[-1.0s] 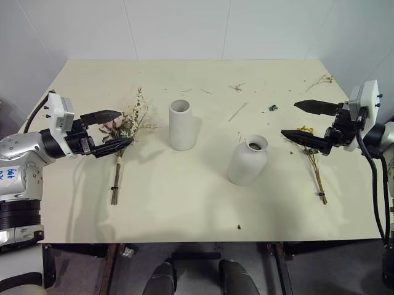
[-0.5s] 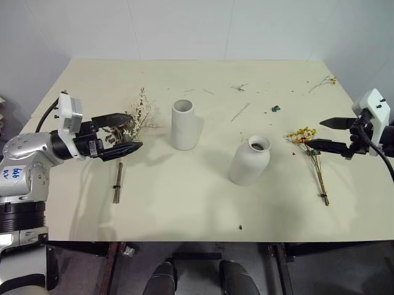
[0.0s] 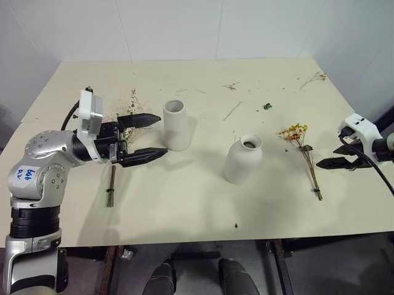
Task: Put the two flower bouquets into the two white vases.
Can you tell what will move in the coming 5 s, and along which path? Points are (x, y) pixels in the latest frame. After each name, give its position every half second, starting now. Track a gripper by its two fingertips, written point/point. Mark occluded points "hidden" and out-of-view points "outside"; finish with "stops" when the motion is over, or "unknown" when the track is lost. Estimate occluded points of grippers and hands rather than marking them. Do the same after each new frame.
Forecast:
yellow flower bouquet: (306, 155) (306, 155) (323, 100) (341, 45) (305, 46) (283, 66) (256, 112) (249, 123) stops
pink rose bouquet: (126, 139) (126, 139) (126, 139) (126, 139) (126, 139) (126, 139) (126, 139) (126, 139) (126, 139) (127, 137) (127, 97)
left gripper: (161, 119)/(168, 150) (166, 119)/(173, 152) (168, 120)/(175, 151) (170, 120)/(176, 150) (175, 121)/(180, 150) (173, 118)/(180, 147) (165, 113)/(174, 143) (121, 141)/(137, 158) (121, 162)/(134, 169) (124, 162)/(129, 165) (126, 130)/(128, 132)
right gripper: (332, 152)/(316, 165) (316, 159)/(300, 170) (325, 105)/(314, 113) (334, 52)/(329, 55) (293, 62)/(290, 64) (269, 93)/(266, 95) (279, 97)/(261, 111) (301, 99)/(286, 125) (309, 106)/(298, 135) (305, 108)/(295, 136) (304, 108)/(293, 136)

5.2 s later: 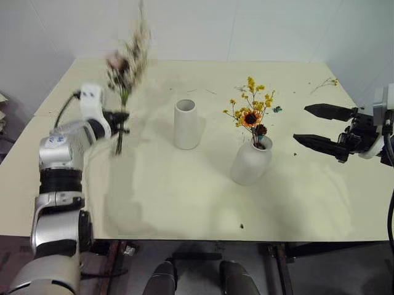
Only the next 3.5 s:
pink rose bouquet: (127, 77) (131, 9) (157, 12) (164, 18) (168, 29) (183, 60) (186, 66) (188, 69)
left gripper: (127, 114)/(129, 116) (147, 33)/(150, 35) (172, 37)/(175, 39) (178, 44)/(181, 46) (176, 55)/(183, 58) (174, 78)/(194, 81) (145, 99)/(159, 117) (128, 111)/(138, 139)
right gripper: (304, 108)/(293, 136) (318, 106)/(303, 131) (319, 108)/(302, 133) (321, 110)/(302, 134) (320, 112)/(300, 135) (318, 115)/(298, 136) (322, 110)/(304, 136) (325, 108)/(308, 135)

